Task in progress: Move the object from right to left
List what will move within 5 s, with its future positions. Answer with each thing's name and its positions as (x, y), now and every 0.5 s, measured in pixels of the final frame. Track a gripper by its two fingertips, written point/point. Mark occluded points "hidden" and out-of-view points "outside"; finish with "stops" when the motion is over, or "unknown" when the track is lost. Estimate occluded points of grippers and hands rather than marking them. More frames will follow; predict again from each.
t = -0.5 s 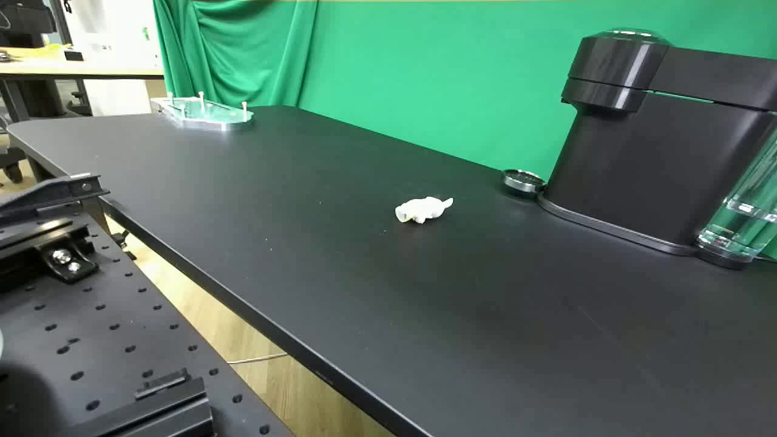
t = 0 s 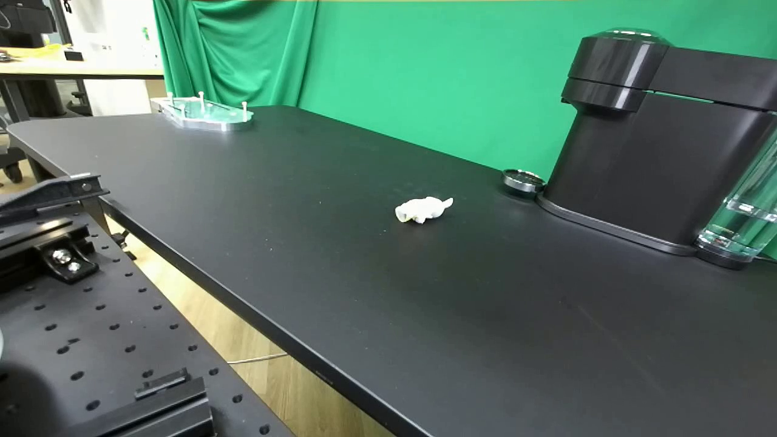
small white plush toy: (422, 210) (422, 210) (422, 210) (422, 210) (422, 210) (422, 210) (422, 210) (422, 211) (422, 212) (409, 197) (388, 170)
black two-finger gripper: outside outside outside (459, 64)/(537, 61) (447, 95)/(514, 99) (422, 126)/(479, 139) (409, 156)/(453, 173) (413, 178)/(445, 194) (417, 200)/(438, 214) (406, 194)/(421, 205) (383, 168)/(399, 177)

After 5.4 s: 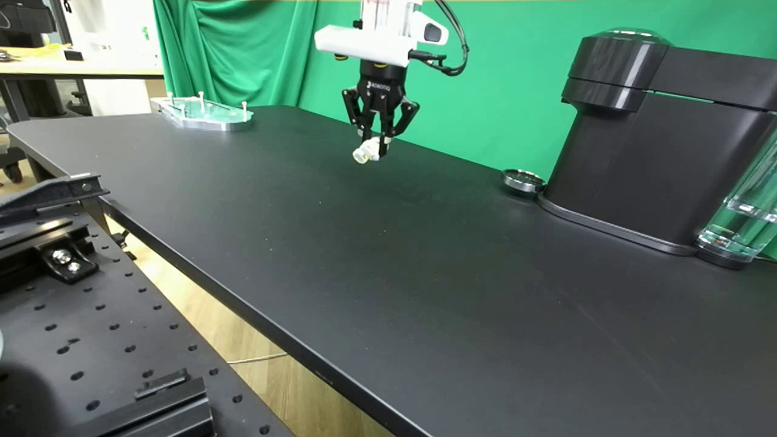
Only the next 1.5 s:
small white plush toy: (370, 149) (341, 170) stops
black two-finger gripper: (365, 148)/(381, 154) (336, 170)/(350, 177) (323, 166)/(357, 176) (313, 147)/(357, 159)

